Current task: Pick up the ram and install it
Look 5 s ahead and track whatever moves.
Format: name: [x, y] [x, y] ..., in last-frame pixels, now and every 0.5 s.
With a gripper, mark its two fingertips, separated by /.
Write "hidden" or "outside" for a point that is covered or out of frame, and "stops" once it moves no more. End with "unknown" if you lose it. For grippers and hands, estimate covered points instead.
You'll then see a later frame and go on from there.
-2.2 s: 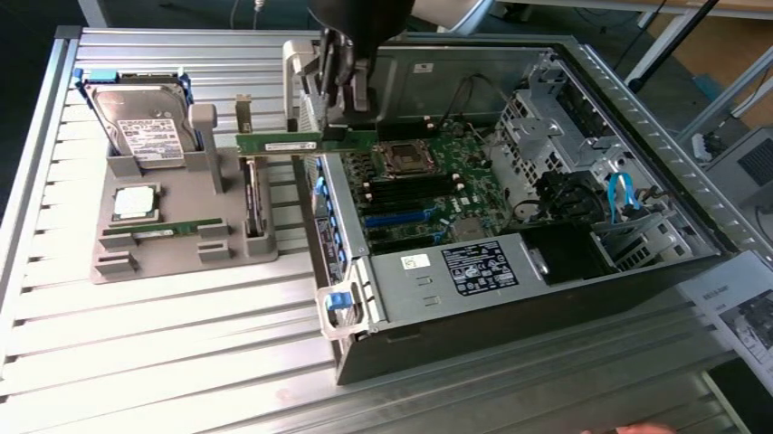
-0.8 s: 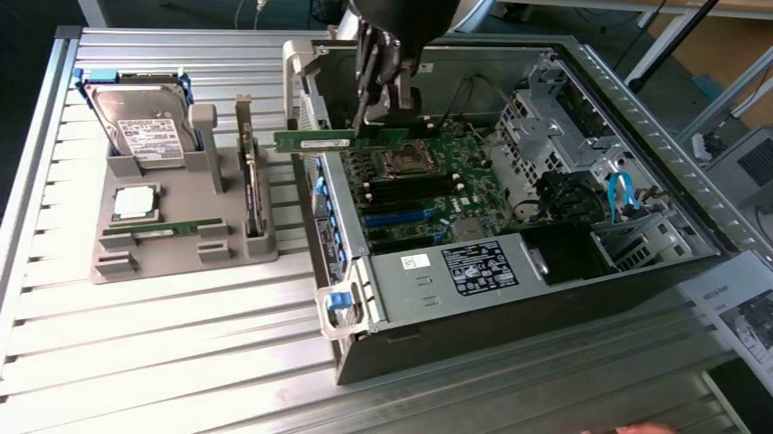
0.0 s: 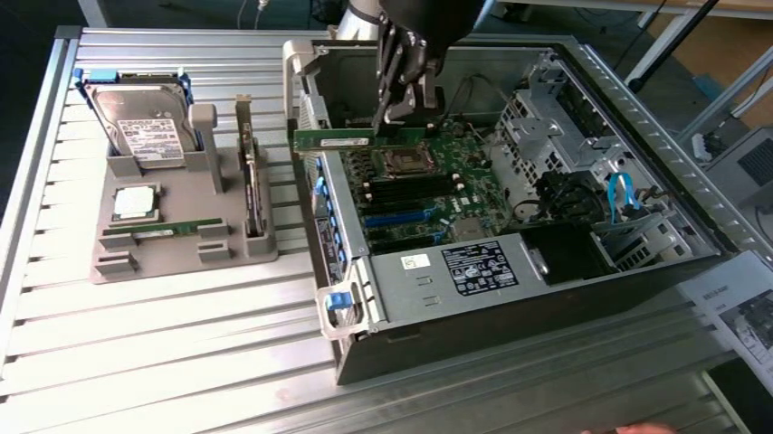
green RAM stick: [360, 139] [374, 137] [387, 137] [400, 135] [412, 134] [425, 133] [432, 133] [440, 132] [448, 131] stops
gripper: [363, 145]/[363, 146] [376, 144]/[377, 145] [392, 142]/[392, 144] [406, 141]/[406, 143] [418, 141]/[418, 142] [428, 140]/[428, 141] [437, 139]/[437, 140] [445, 138]/[446, 140] [454, 138]/[454, 139] [460, 137]/[461, 139] [463, 137]/[463, 138]

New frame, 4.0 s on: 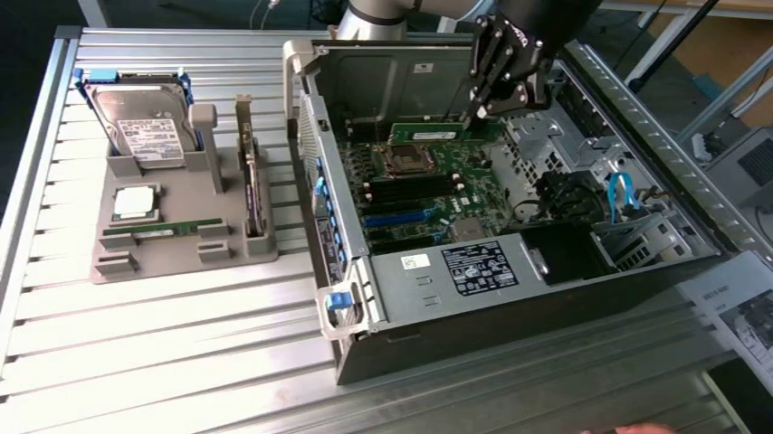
green RAM stick: [448, 131] [451, 131] [454, 131] [456, 131] [459, 131] [459, 131] [459, 131] [457, 129] [454, 124] [451, 119] [449, 116]
gripper: [454, 138]/[454, 139] [460, 137]/[461, 139] [463, 137]/[463, 138] [463, 137]/[464, 138] [463, 137]/[464, 138] [463, 137]/[464, 138] [463, 137]/[464, 138] [461, 133]/[461, 134] [457, 127]/[458, 128] [454, 120]/[454, 122] [450, 114]/[451, 116]

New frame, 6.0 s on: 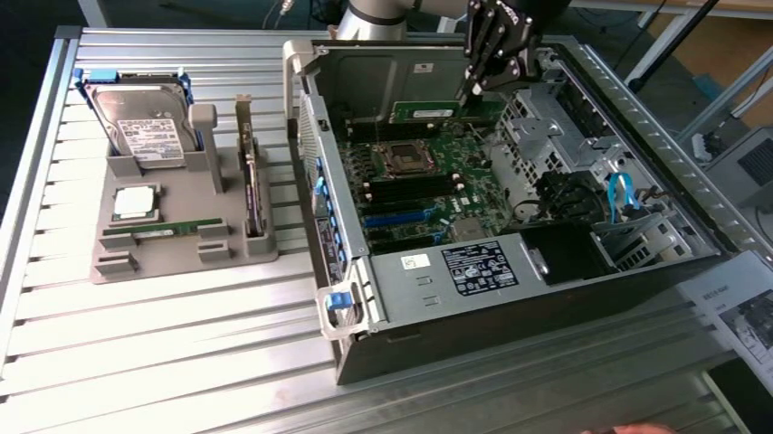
green RAM stick: [446, 111] [445, 113] [445, 115] [445, 117] [445, 119] [444, 121] [443, 124] [442, 126] [441, 128] stops
gripper: [449, 114]/[449, 115] [447, 118]/[448, 119] [446, 121]/[446, 123] [446, 122]/[446, 123] [446, 123]/[446, 124] [445, 124]/[446, 125] [444, 127]/[444, 128] [443, 130]/[443, 131] [442, 133]/[442, 134] stops

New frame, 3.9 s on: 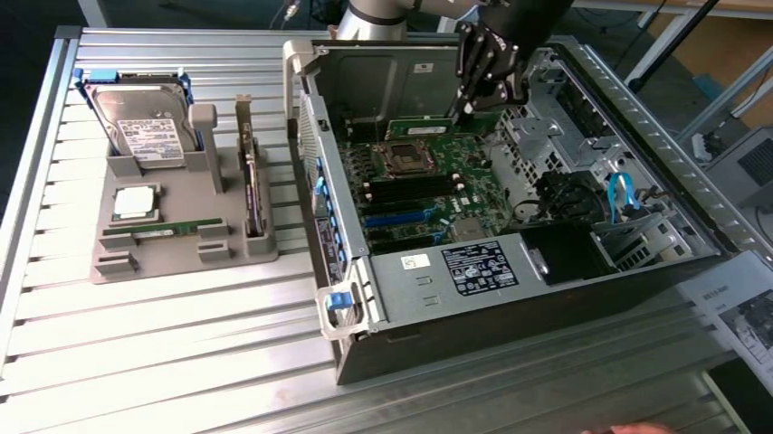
green RAM stick: [441, 128] [440, 130] [440, 133] [439, 135] [438, 138] [436, 141] [435, 143] stops
gripper: [442, 132]/[442, 133] [441, 135]/[441, 136] [440, 137]/[441, 138] [439, 140]/[440, 141] [438, 143]/[439, 144] [437, 146]/[437, 147] [436, 149]/[436, 150] stops

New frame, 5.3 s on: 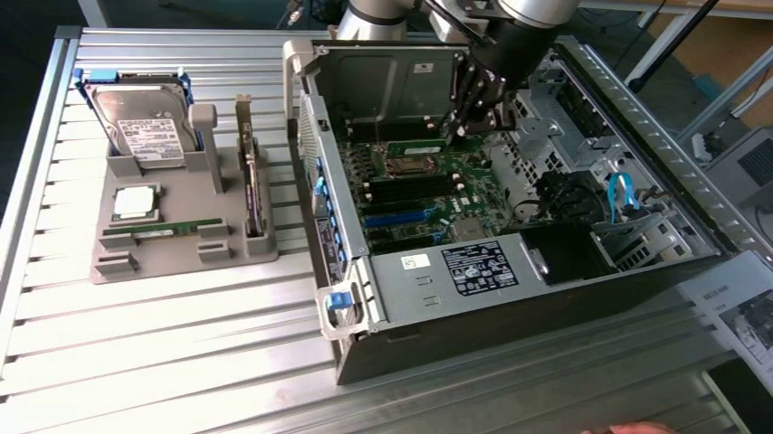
green RAM stick: [437, 148] [436, 151] [435, 154] [433, 157] [432, 160] [431, 163] stops
gripper: [437, 153]/[438, 154] [436, 157]/[437, 158] [435, 160]/[435, 161] [434, 163]/[434, 164] [433, 166]/[433, 167] [431, 169]/[432, 170] stops

